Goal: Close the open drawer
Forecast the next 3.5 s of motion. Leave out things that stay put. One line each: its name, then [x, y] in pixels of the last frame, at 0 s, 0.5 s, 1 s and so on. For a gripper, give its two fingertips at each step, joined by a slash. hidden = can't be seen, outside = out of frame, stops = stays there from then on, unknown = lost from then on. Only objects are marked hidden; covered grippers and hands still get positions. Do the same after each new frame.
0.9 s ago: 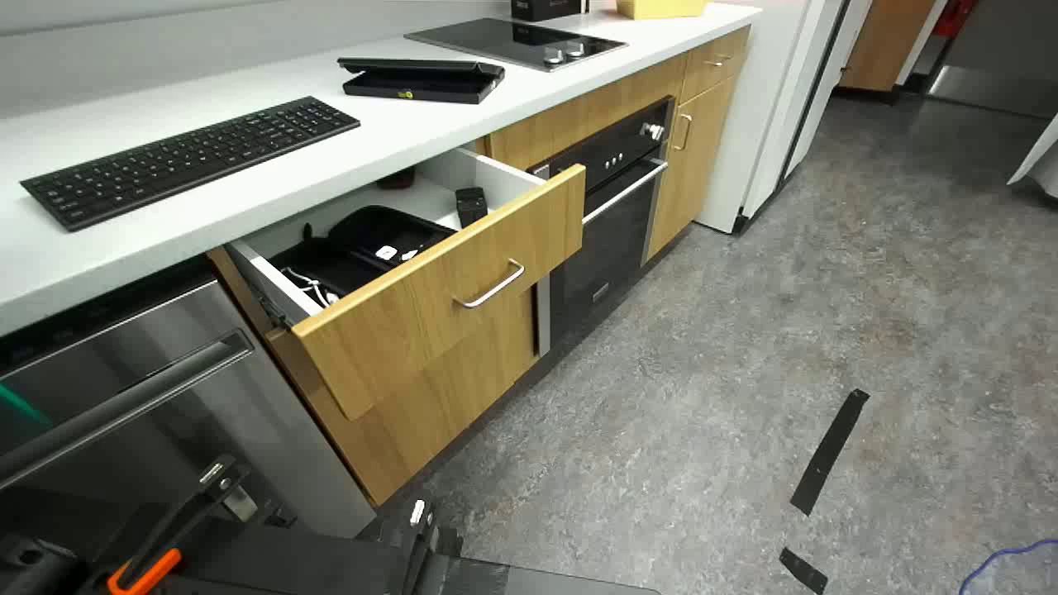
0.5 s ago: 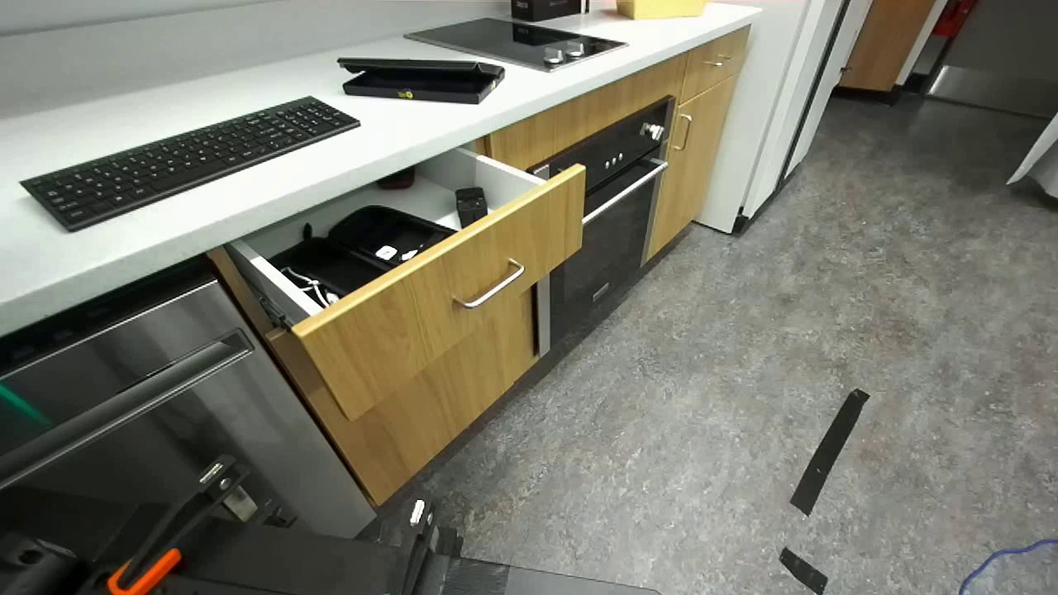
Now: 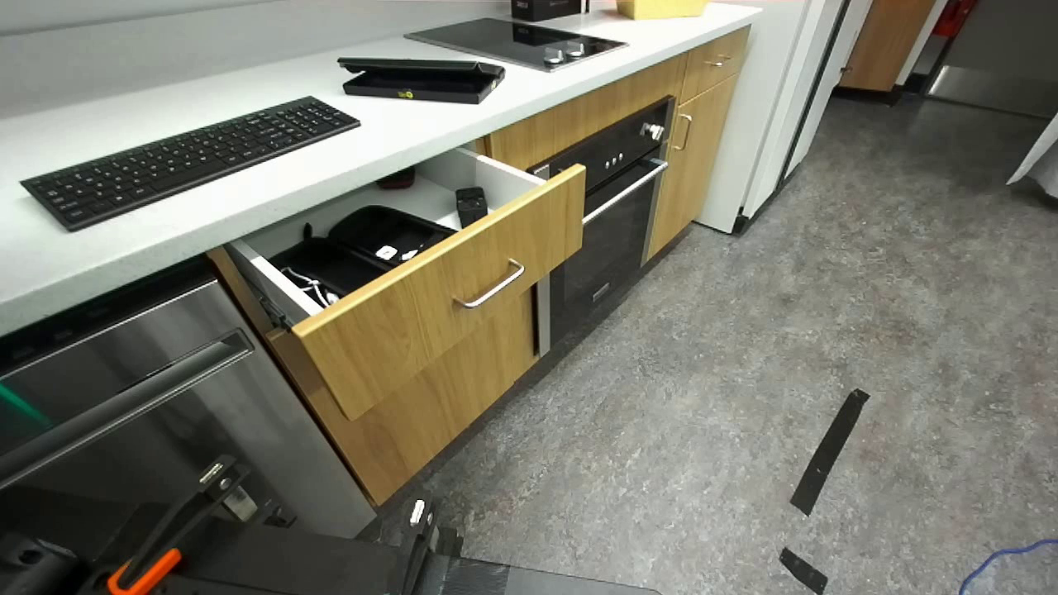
wooden drawer with metal handle: [420, 268] [420, 268] [420, 268] [420, 268] [420, 268] [415, 265] [378, 238] [357, 223]
black robot gripper: outside [379, 134]/[436, 142] [400, 139]/[458, 150] [459, 194]/[507, 210] [530, 267]/[564, 289] [541, 291]/[566, 316] [457, 264]/[481, 284] [410, 248]/[433, 266]

